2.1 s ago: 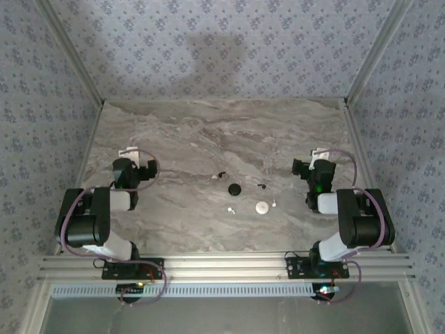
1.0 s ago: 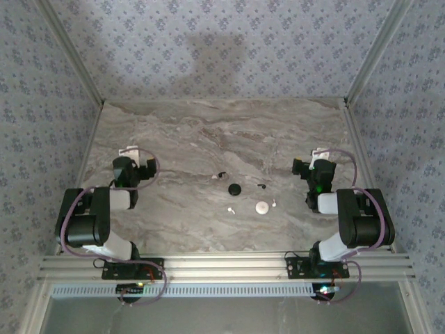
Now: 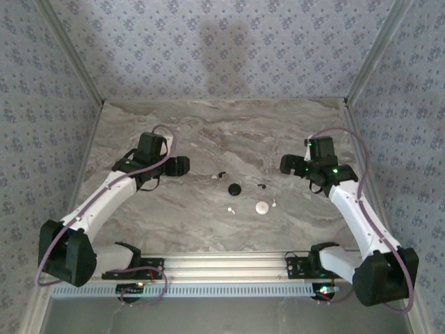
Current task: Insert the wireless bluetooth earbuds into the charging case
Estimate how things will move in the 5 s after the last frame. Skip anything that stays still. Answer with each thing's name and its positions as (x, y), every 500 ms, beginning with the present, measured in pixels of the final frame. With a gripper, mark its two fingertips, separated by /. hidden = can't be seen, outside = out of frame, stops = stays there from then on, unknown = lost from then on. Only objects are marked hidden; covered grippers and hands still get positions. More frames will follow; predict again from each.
white round charging case: (262, 207) (262, 207) (262, 207) (262, 207) (261, 208) (255, 195) (234, 173) (218, 171) (213, 172) (210, 173) (209, 172)
robot's left gripper: (169, 164)/(186, 164) (174, 186)/(189, 183) (174, 190)/(190, 187) (174, 191)/(190, 187) (174, 191)/(189, 188) (180, 185)/(193, 185) (199, 181)/(207, 190) (205, 175)/(212, 185) (206, 171)/(213, 181) (206, 170)/(212, 179) (208, 173)/(211, 177)
robot's right gripper: (285, 164)/(310, 168) (270, 201)/(291, 202) (259, 206)/(279, 207) (256, 206)/(274, 208) (255, 207)/(268, 208) (250, 192)/(260, 195) (230, 167)/(238, 172) (215, 165)/(221, 171) (210, 166)/(215, 171) (208, 168)/(213, 172) (207, 169)/(212, 174)

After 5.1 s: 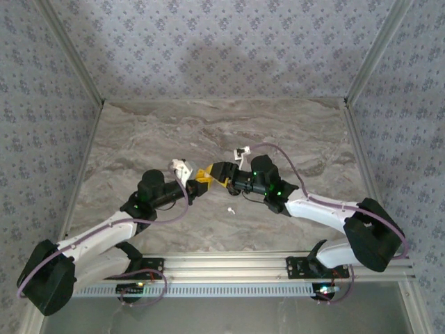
white round charging case: (209, 172) (210, 172) (215, 182) (216, 190) (217, 191) (217, 190) (220, 184) (223, 178) (221, 175) stops
robot's left gripper: (208, 174)/(211, 178) (208, 171)/(210, 174) (212, 184)/(212, 188) (214, 189)/(214, 194) (214, 191)/(214, 195) (215, 191)/(215, 196) (213, 175)/(215, 191) (214, 172)/(215, 185) (216, 174)/(216, 184) stops
robot's right gripper: (207, 170)/(213, 176) (237, 166)/(247, 165) (237, 188)/(242, 174) (231, 194)/(231, 180) (223, 198)/(222, 185) (220, 197)/(219, 189) (226, 184)/(226, 180) (232, 174)/(232, 171) (224, 178)/(223, 174) stops

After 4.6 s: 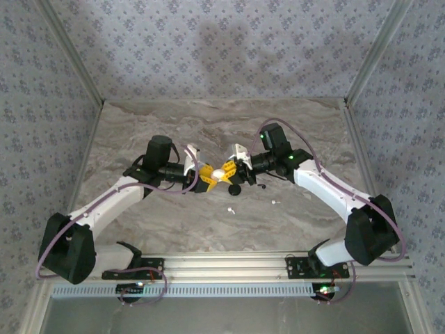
robot's right gripper: (222, 177)/(222, 174) (221, 178)/(221, 175) (222, 180)/(221, 169) (222, 174)/(224, 160) (225, 171)/(227, 158) (226, 172)/(228, 158) (222, 181)/(223, 167) (222, 180)/(224, 166) (224, 171)/(228, 158) (228, 164)/(232, 152) (254, 169)/(265, 167)

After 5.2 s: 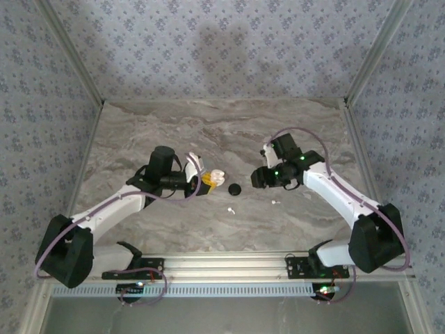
white round charging case: (217, 177) (209, 185) (204, 183) (203, 183) (203, 183) (203, 184) (203, 184) (205, 184) (209, 181) (213, 177) (216, 180)
robot's left gripper: (214, 181)/(215, 185) (206, 190)/(207, 193) (202, 187)/(204, 190) (201, 187)/(203, 191) (200, 187)/(202, 190) (200, 187)/(202, 190) (201, 188)/(203, 191) (203, 189)/(205, 192) (206, 186)/(208, 188) (211, 181)/(213, 184) (214, 184)/(215, 187)
robot's right gripper: (254, 183)/(266, 182) (239, 201)/(249, 198) (229, 206)/(237, 200) (228, 209)/(236, 203) (228, 211)/(235, 206) (229, 211)/(235, 206) (230, 209)/(235, 206) (236, 202)/(241, 200) (242, 192)/(247, 191) (248, 182)/(253, 182) (250, 177)/(255, 177)

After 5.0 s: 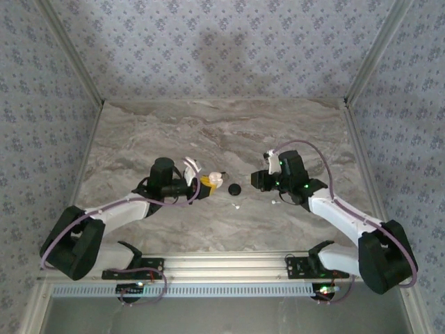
white round charging case: (216, 180) (214, 176) (203, 177) (200, 177) stops
white earbud: (236, 206) (236, 206) (236, 206) (236, 206) (236, 206) (237, 210) (239, 214) stops
robot's left gripper: (214, 184)/(215, 187) (215, 181)/(216, 184) (202, 182)/(204, 184) (198, 181)/(200, 183) stops
robot's right gripper: (251, 177)/(255, 177) (248, 179)/(253, 178) (233, 197)/(241, 195) (228, 200)/(236, 197) (227, 206)/(235, 203) (227, 212)/(234, 209) (232, 209)/(243, 206) (239, 215)/(251, 215) (239, 213)/(249, 214) (240, 213)/(249, 214) (234, 205)/(241, 206)

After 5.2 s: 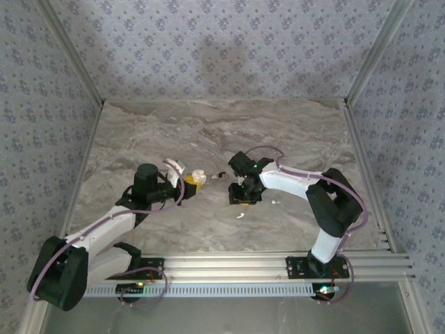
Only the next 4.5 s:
white round charging case: (199, 177) (199, 177) (198, 177) (198, 177) (198, 177) (198, 177) (198, 177) (203, 180) (207, 183) (212, 185)
robot's left gripper: (197, 182)/(200, 184) (197, 182)/(199, 184) (197, 181)/(199, 184) (197, 181)/(199, 184) (197, 181)/(199, 184) (197, 181)/(199, 184) (197, 181)/(199, 184) (198, 184)/(200, 186) (205, 188)/(207, 191) (210, 189)/(212, 193)
robot's right gripper: (234, 203)/(242, 203) (239, 209)/(247, 209) (238, 213)/(247, 213) (235, 211)/(243, 212) (239, 212)/(247, 212) (237, 212)/(244, 213) (237, 213)/(243, 214) (239, 208)/(243, 208) (240, 186)/(245, 185) (232, 175)/(237, 173)

